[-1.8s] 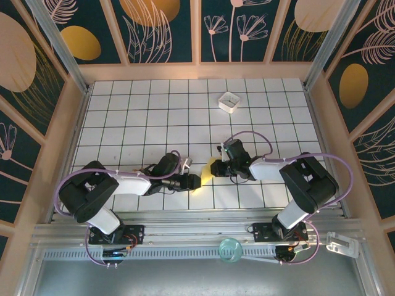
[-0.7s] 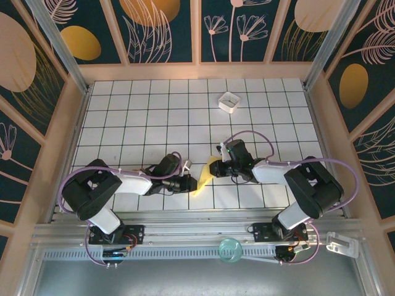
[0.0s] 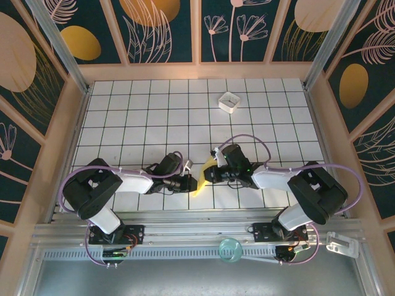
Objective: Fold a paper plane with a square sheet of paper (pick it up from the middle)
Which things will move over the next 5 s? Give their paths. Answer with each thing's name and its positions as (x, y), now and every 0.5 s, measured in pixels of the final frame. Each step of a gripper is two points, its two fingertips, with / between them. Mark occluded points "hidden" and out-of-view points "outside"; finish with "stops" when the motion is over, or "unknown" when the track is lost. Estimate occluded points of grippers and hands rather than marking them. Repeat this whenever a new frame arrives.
yellow folded paper: (208, 173) (209, 172) (210, 172) (210, 172) (211, 172) (211, 171) (211, 169) (212, 166) (210, 164) (207, 163) (209, 169)
robot's left gripper: (196, 188)/(198, 188) (196, 188)/(198, 188) (196, 188)/(202, 188) (197, 188)/(205, 191) (197, 188)/(204, 191) (197, 188)/(200, 190) (197, 188)/(202, 190) (197, 189)/(200, 189) (198, 189)/(200, 189) (200, 189)/(200, 189) (203, 199)/(204, 199)
robot's right gripper: (204, 175)/(205, 175) (203, 176)/(204, 176) (205, 175)/(206, 175) (206, 175)/(207, 175) (207, 175)/(207, 175) (208, 175)/(209, 175) (208, 173)/(209, 173) (212, 167)/(213, 167) (214, 158)/(214, 158) (212, 158)/(213, 158) (210, 157)/(212, 157)

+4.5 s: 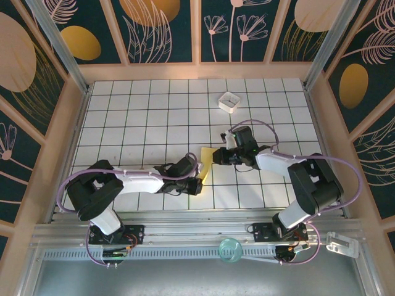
yellow folded paper: (207, 163) (209, 169) (210, 173) (210, 173) (210, 174) (211, 175) (212, 176) (214, 177) (214, 177) (213, 175) (212, 173)
robot's left gripper: (200, 189)/(200, 189) (203, 199)/(204, 199) (202, 197)/(202, 197) (202, 197)/(202, 197) (202, 197)/(203, 197) (202, 197)/(203, 197) (201, 195)/(204, 194) (200, 183)/(206, 182) (207, 181)/(210, 181) (211, 181)/(213, 181) (208, 179)/(208, 179)
robot's right gripper: (212, 158)/(213, 158) (210, 157)/(212, 157) (219, 151)/(225, 151) (208, 168)/(211, 167) (207, 168)/(209, 168) (208, 164)/(213, 165) (210, 166)/(216, 167) (211, 165)/(216, 166) (211, 165)/(216, 166) (211, 165)/(216, 166) (211, 158)/(217, 158)

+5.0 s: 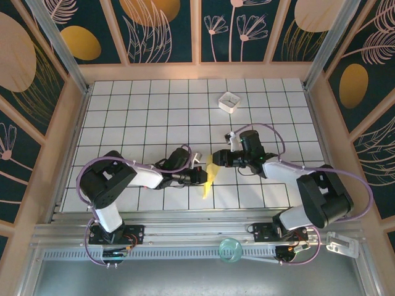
robot's left gripper: (208, 179)/(209, 179) (207, 180)/(207, 180) (207, 181)/(207, 181) (206, 181)/(207, 181) (198, 186)/(206, 187) (198, 189)/(205, 192) (200, 191)/(207, 195) (198, 192)/(202, 194) stops
robot's right gripper: (211, 159)/(217, 159) (207, 164)/(210, 164) (207, 167)/(209, 167) (210, 168)/(212, 168) stops

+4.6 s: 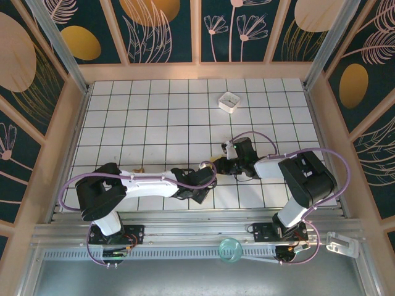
robot's left gripper: (199, 191)/(200, 191) (198, 189)/(204, 193) (202, 181)/(207, 184) (205, 181)/(206, 182) (206, 179)/(206, 180) (206, 181)/(206, 182) (206, 181)/(206, 181) (206, 181)/(206, 182) (206, 181)/(206, 181) (201, 179)/(208, 182) (201, 186)/(207, 189)

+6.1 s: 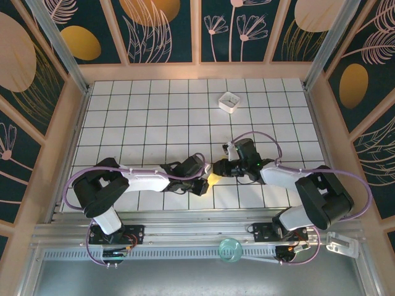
yellow folded paper: (215, 173) (217, 174) (218, 176) (219, 177) (219, 177) (219, 177) (220, 177) (220, 177) stops
robot's right gripper: (212, 170)/(215, 170) (209, 175)/(211, 176) (210, 178)/(211, 178) (213, 180)/(215, 181) (214, 180)/(216, 180) (214, 180)/(216, 180) (214, 179)/(216, 180) (214, 174)/(217, 174) (211, 180)/(213, 181) (217, 181)/(218, 182) (229, 175)/(230, 176)

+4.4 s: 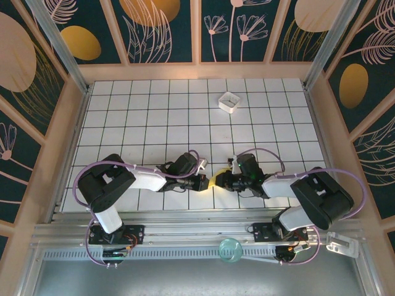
robot's left gripper: (208, 184)/(208, 185) (208, 185)/(208, 185) (207, 184)/(208, 185) (207, 184)/(208, 184) (207, 184)/(208, 184) (207, 184)/(207, 184) (207, 184)/(207, 184) (206, 184)/(207, 184) (201, 188)/(202, 188) (200, 188)/(200, 188) (204, 185)/(205, 185)
robot's right gripper: (215, 182)/(216, 183) (226, 176)/(227, 177) (221, 175)/(222, 176) (226, 176)/(228, 177) (239, 173)/(239, 174) (244, 171)/(245, 172) (224, 172)/(226, 173) (227, 174)/(228, 175) stops

